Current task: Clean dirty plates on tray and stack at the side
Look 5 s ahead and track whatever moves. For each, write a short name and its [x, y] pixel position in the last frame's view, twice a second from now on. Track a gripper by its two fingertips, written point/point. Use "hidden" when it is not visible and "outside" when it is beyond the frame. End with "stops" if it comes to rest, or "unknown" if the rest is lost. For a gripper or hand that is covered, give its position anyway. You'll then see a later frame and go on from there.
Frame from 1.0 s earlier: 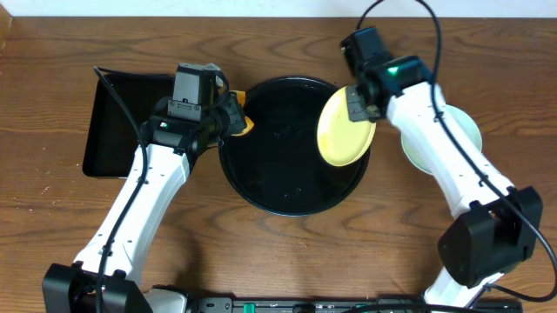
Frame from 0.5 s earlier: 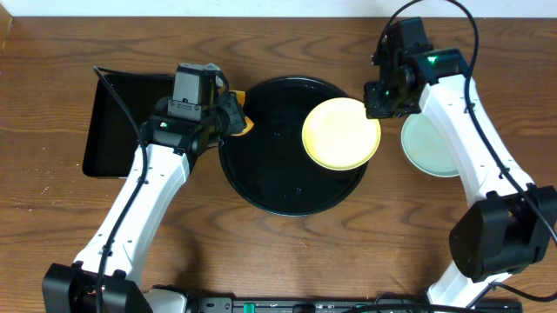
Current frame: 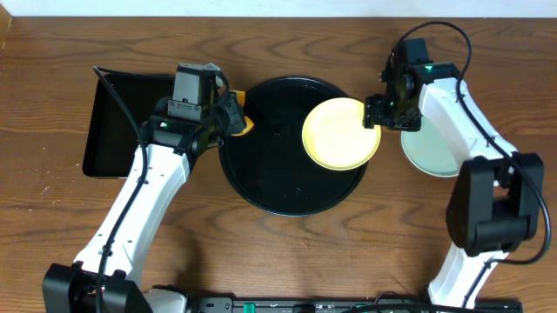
yellow plate: [341, 134] [333, 134] [339, 131] [375, 132] [412, 135] [442, 138] stops
green and orange sponge: [238, 114] [238, 114] [238, 114] [238, 114] [238, 114] [228, 117] [175, 133] [132, 146] stops
robot's left gripper: [235, 113]/[237, 112] [235, 113]/[237, 112] [235, 113]/[237, 112] [235, 113]/[237, 112] [235, 112]/[237, 112] [235, 110]/[237, 110] [143, 118]/[145, 117] [114, 137]/[139, 121] [106, 108]/[137, 89] stops
robot's right gripper: [364, 123]/[393, 126] [368, 132]/[368, 132] [376, 131]/[376, 131] [433, 116]/[433, 116] [490, 153]/[490, 153] [468, 145]/[486, 160] [417, 117]/[445, 130] [393, 124]/[429, 135] [414, 92]/[456, 100] [449, 101]/[507, 100] [458, 128]/[523, 127]

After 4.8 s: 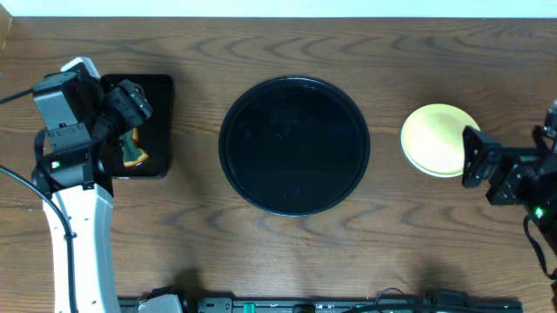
robot's left gripper: [107, 107]/[139, 88] [108, 107]/[140, 88] [109, 107]/[140, 88] [109, 107]/[140, 88] [109, 107]/[140, 88] [118, 110]/[150, 92] [125, 155]/[164, 144] [148, 176]/[185, 173] stops
robot's right gripper: [466, 127]/[532, 127] [425, 155]/[479, 150] [396, 177]/[444, 168] [395, 183]/[441, 173] stops

